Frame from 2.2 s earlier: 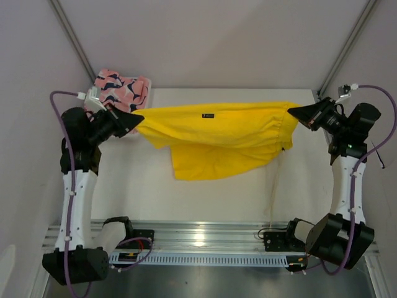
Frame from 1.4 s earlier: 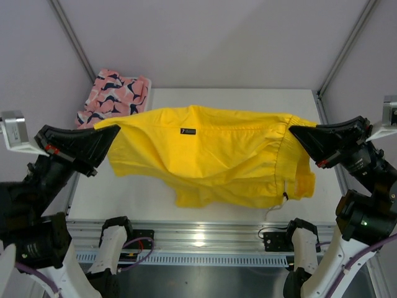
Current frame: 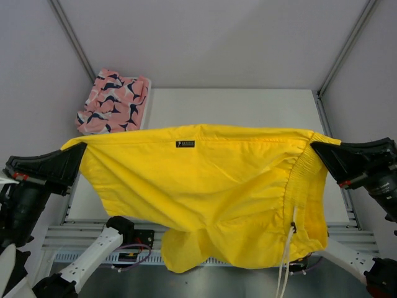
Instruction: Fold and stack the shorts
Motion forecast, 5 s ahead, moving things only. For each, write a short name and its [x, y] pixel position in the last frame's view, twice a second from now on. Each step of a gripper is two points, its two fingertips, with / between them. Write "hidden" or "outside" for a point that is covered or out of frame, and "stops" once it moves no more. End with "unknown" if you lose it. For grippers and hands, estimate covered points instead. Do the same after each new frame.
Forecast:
yellow shorts: [217, 189] [208, 169] [210, 157] [212, 144] [222, 134] [208, 117] [215, 134] [222, 151] [229, 167] [233, 150] [233, 145]
robot's left gripper: [83, 139]/[83, 139] [86, 136]/[86, 136] [116, 120]/[116, 120] [133, 101]/[133, 101] [149, 105]/[149, 105] [98, 105]/[98, 105] [104, 89]/[104, 89] [162, 122]/[162, 122] [171, 117]/[171, 117] [170, 99]/[176, 96] [162, 105]/[180, 100]
robot's right gripper: [314, 138]/[314, 138] [315, 138]/[315, 138] [286, 109]/[286, 109] [279, 92]/[279, 92] [279, 86]/[279, 86] [307, 85]/[307, 85] [330, 83]/[330, 83] [282, 124]/[282, 124] [276, 118]/[276, 118] [274, 86]/[279, 94] [286, 92]/[295, 104]

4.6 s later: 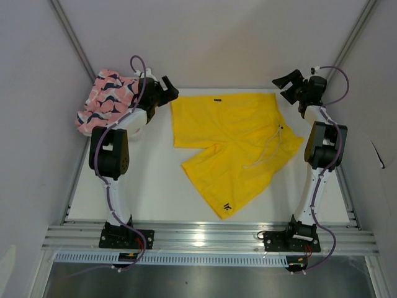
robot's left gripper: [163, 99]/[178, 92] [171, 107]/[191, 104] [191, 158]/[210, 164] [202, 170]/[219, 178] [209, 175]/[219, 178] [205, 172]/[211, 173] [191, 169]/[197, 170] [193, 169]/[197, 169] [193, 168]/[197, 169] [195, 169]/[199, 170] [220, 188]/[226, 193]
robot's right gripper: [274, 82]/[282, 93] [290, 100]/[299, 111] [296, 143]/[300, 150] [299, 146]/[301, 149] [295, 148]/[295, 148] [300, 144]/[302, 147] [288, 143]/[294, 152] [291, 144]/[291, 145] [285, 142]/[292, 147] [291, 141]/[298, 149] [288, 139]/[294, 148]

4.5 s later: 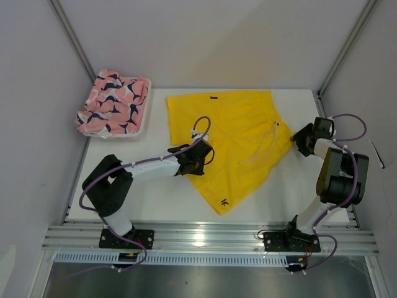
yellow shorts: [228, 142] [228, 142] [228, 142] [228, 142] [229, 145] [233, 154] [237, 159] [238, 150] [237, 140] [235, 136] [230, 124]
robot's left gripper: [196, 169]/[200, 170] [220, 191]/[227, 196] [215, 203]/[228, 218] [217, 206]/[223, 215] [221, 210]/[221, 211] [228, 231]/[228, 231] [228, 225]/[228, 225] [201, 168]/[201, 168] [198, 132]/[198, 132] [188, 122]/[188, 122] [186, 113]/[186, 113]
robot's right gripper: [292, 139]/[299, 148] [288, 139]/[293, 148] [288, 139]/[292, 146] [287, 139]/[291, 145] [286, 144]/[287, 144] [296, 152]/[296, 152] [306, 160]/[306, 160] [305, 129]/[305, 129] [300, 114]/[300, 114] [288, 107]/[288, 107] [282, 92]/[282, 92]

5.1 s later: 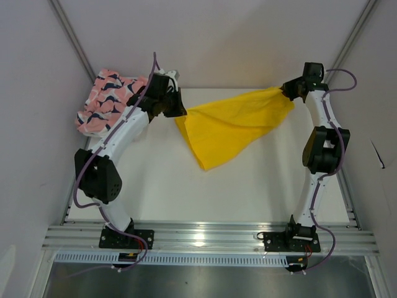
yellow shorts: [230, 123] [228, 123] [228, 127] [231, 137] [235, 146] [236, 151] [236, 147] [238, 137] [238, 128] [237, 125] [236, 125]
robot's left gripper: [186, 113]/[186, 113] [185, 117]/[185, 117] [197, 128]/[197, 128] [203, 178]/[203, 178] [200, 202]/[200, 202] [191, 162]/[191, 162] [187, 137]/[187, 137] [188, 113]/[188, 113] [187, 106]/[187, 106] [169, 113]/[186, 109] [193, 114]/[210, 113]
robot's right gripper: [281, 90]/[281, 90] [273, 89]/[273, 89] [286, 112]/[286, 112] [292, 141]/[292, 141] [300, 157]/[300, 157] [306, 155]/[306, 155] [302, 134]/[302, 134] [299, 117]/[299, 117] [291, 97]/[291, 98] [281, 91]/[288, 105] [296, 89]/[304, 103]

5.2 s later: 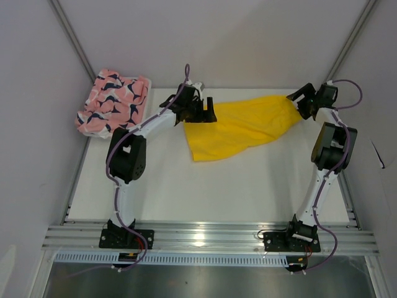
yellow shorts: [236, 125] [227, 126] [210, 130] [200, 130] stops
robot's left gripper: [200, 120]/[216, 120] [200, 121]/[215, 121] [200, 121]/[215, 122] [233, 118]/[247, 123] [244, 133]/[255, 133] [247, 138]/[256, 137] [245, 142]/[254, 141] stops
robot's right gripper: [287, 98]/[295, 110] [275, 112]/[283, 120] [245, 146]/[257, 155] [253, 143]/[265, 152] [253, 136]/[263, 145] [249, 140]/[258, 150] [250, 141]/[258, 149] [249, 142]/[258, 150] [247, 146]/[257, 154] [245, 145]/[253, 152] [240, 145]/[247, 152]

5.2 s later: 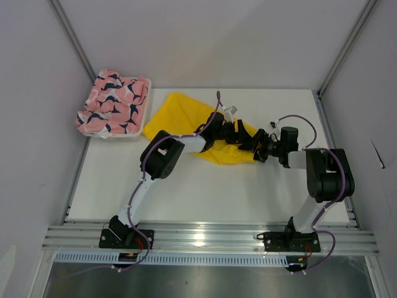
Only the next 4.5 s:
yellow shorts: [198, 130] [200, 130] [203, 131] [204, 131] [207, 131] [212, 130] [217, 130] [217, 130] [210, 135] [207, 135]
robot's left gripper: [245, 142]/[254, 141] [246, 144]/[255, 144] [246, 145]/[256, 145] [236, 145]/[249, 145] [223, 148]/[236, 150] [224, 154]/[237, 156] [223, 152]/[237, 152] [222, 153]/[237, 153] [210, 160]/[226, 161] [218, 145]/[235, 147]
robot's right gripper: [239, 148]/[245, 154] [242, 157]/[245, 160] [245, 166]/[245, 166] [247, 167]/[247, 167] [252, 162]/[255, 164] [261, 157]/[265, 161] [268, 157]/[268, 158] [270, 151]/[282, 162] [273, 149]/[286, 161] [263, 152]/[276, 164]

